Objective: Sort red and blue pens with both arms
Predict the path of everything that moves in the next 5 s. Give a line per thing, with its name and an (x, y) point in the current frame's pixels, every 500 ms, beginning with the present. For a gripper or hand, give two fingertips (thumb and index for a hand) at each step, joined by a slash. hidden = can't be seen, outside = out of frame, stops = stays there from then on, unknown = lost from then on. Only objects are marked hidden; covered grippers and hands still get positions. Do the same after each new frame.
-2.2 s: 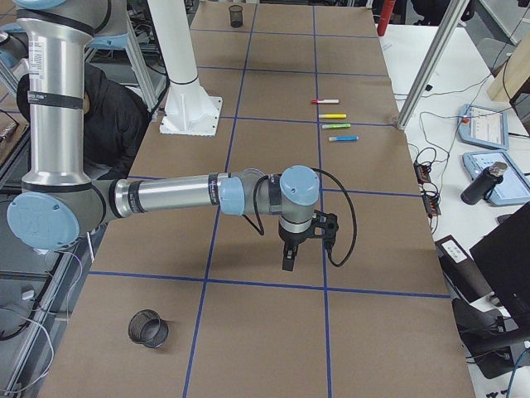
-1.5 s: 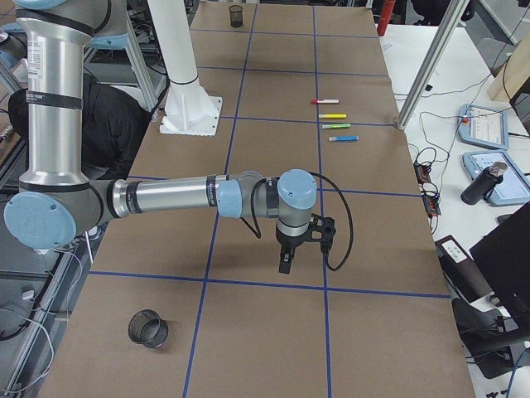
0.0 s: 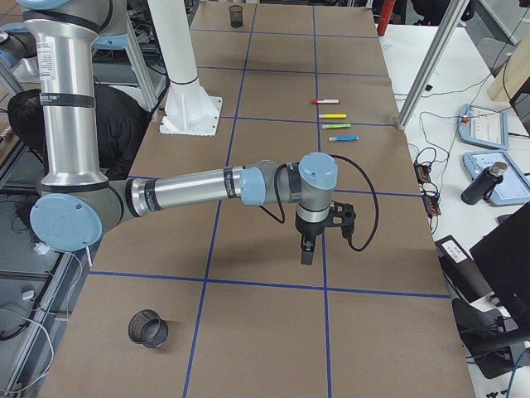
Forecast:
white marker with red cap: (325, 101) (325, 101) (325, 101) (325, 101) (325, 101) (325, 101) (325, 101) (326, 101) (329, 92) (332, 79) (333, 70)
hand on the left: outside outside (76, 209)/(75, 220) (78, 212)/(77, 222) (81, 216)/(81, 227) (85, 221)/(84, 232) stops
robot's left gripper: outside outside/(305, 6) (317, 28)/(317, 36) (315, 58)/(316, 68) (316, 88)/(318, 98) (314, 98)/(315, 107) (314, 99)/(315, 108) (314, 103)/(314, 106) (319, 97)/(320, 99) (321, 83)/(322, 85) (319, 69)/(319, 70)
robot's right gripper: (308, 235)/(306, 262) (313, 221)/(314, 247) (323, 191)/(324, 213) (326, 174)/(330, 195) (326, 167)/(330, 187) (327, 163)/(330, 182) (326, 161)/(329, 180) (327, 160)/(329, 179) (327, 157)/(329, 176) (336, 148)/(338, 167) (336, 138)/(340, 154)

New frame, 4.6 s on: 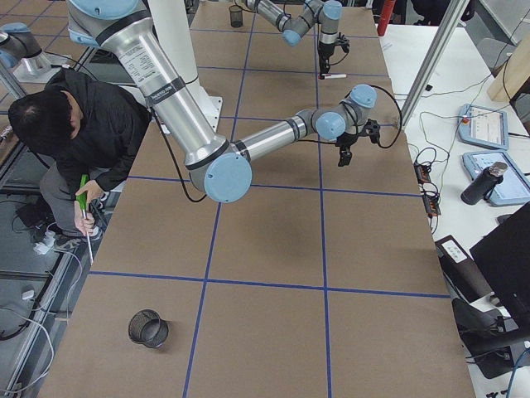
white marker with red cap: (333, 76) (332, 68) (332, 60) (330, 46) (328, 32) (327, 21) (325, 15) (324, 9) stops
hand on the left: (89, 222)/(87, 235) (89, 222)/(87, 235) (88, 222)/(87, 234) (79, 217)/(76, 227) (69, 213)/(66, 220) (63, 211)/(60, 217) (62, 213)/(61, 222) (61, 216)/(62, 226) stops
hand on the right: (77, 193)/(86, 205) (77, 193)/(87, 204) (78, 194)/(87, 204) (80, 201)/(87, 209) (82, 207)/(88, 214) (83, 211)/(88, 217) (83, 211)/(87, 217) (82, 211)/(87, 216) (81, 210)/(86, 215) (81, 208)/(86, 213) (81, 205)/(86, 210)
robot's left gripper: (321, 79)/(321, 81) (319, 67)/(319, 69) (321, 63)/(321, 64) (323, 53)/(323, 55) (316, 32)/(316, 33) (313, 17)/(313, 18) (312, 11)/(312, 13) stops
robot's right gripper: (337, 147)/(340, 166) (334, 136)/(339, 152) (331, 130)/(336, 144) (329, 130)/(332, 143) (328, 133)/(331, 145) (330, 135)/(333, 146) (332, 134)/(335, 145) (333, 135)/(336, 144) (333, 136)/(336, 144) stops

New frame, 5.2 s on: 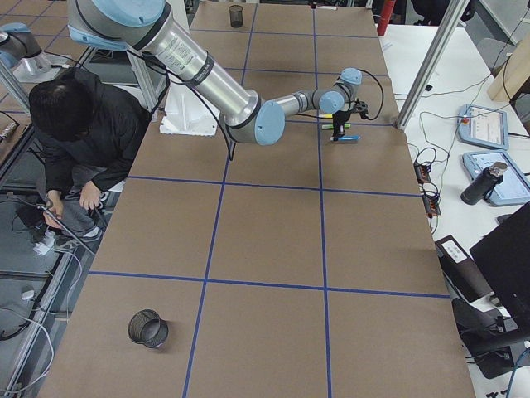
blue marker: (345, 138) (353, 144) (362, 150) (365, 171) (365, 205) (365, 239) (347, 259) (329, 269) (320, 267) (316, 260) (315, 259)
hand on the left: (59, 216)/(60, 228) (61, 216)/(61, 228) (63, 216)/(63, 227) (64, 217)/(64, 227) (65, 217)/(64, 227) (66, 217)/(64, 227) (68, 218)/(65, 228) stops
robot's left gripper: (312, 9)/(312, 11) (312, 2)/(312, 4) outside outside outside outside outside outside outside stops
robot's right gripper: (335, 138)/(335, 141) (340, 130)/(341, 133) (348, 141)/(349, 144) (362, 175)/(364, 177) (371, 218)/(374, 221) (351, 245)/(354, 249) (331, 260)/(333, 265) (310, 266)/(311, 271) (304, 260)/(305, 265) (299, 253)/(299, 258) (299, 253)/(299, 259)

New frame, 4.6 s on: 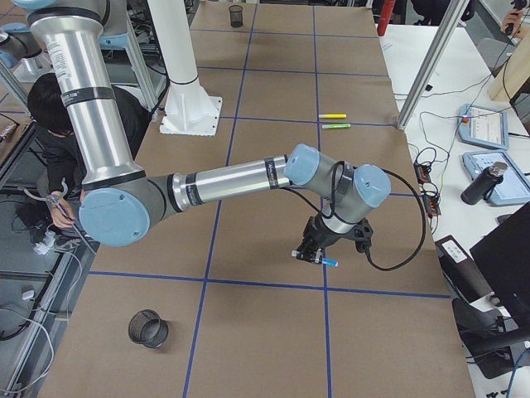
blue marker: (315, 259) (315, 259) (315, 260) (311, 261) (297, 262) (284, 263) (262, 268) (222, 284) (184, 295) (147, 304) hidden
robot's left gripper: outside outside outside/(230, 0) (227, 0)/(230, 1) outside outside outside outside outside stops
robot's right gripper: (299, 253)/(299, 258) (299, 253)/(299, 259) (299, 254)/(299, 260) (299, 255)/(298, 260) (294, 258)/(294, 263) (273, 256)/(272, 261) (253, 256)/(251, 261) (214, 271)/(212, 277) (163, 283)/(159, 289) (137, 291)/(132, 296) (126, 295)/(120, 300)

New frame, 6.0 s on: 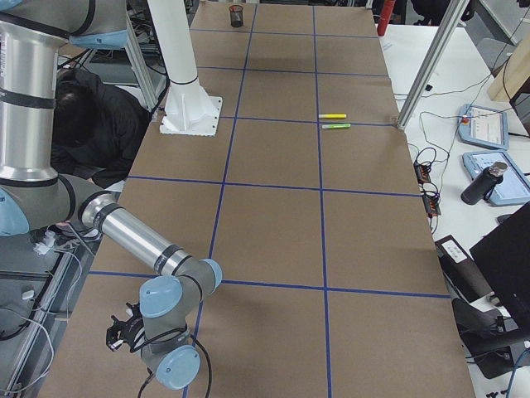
robot's left gripper: outside outside outside outside outside stops
robot's right gripper: (126, 306)/(117, 314) (149, 318)/(121, 345) (200, 336)/(174, 365) (259, 321)/(244, 355) (284, 289)/(277, 324) (297, 271)/(290, 302) (306, 249)/(300, 278) (306, 242)/(302, 270) stops

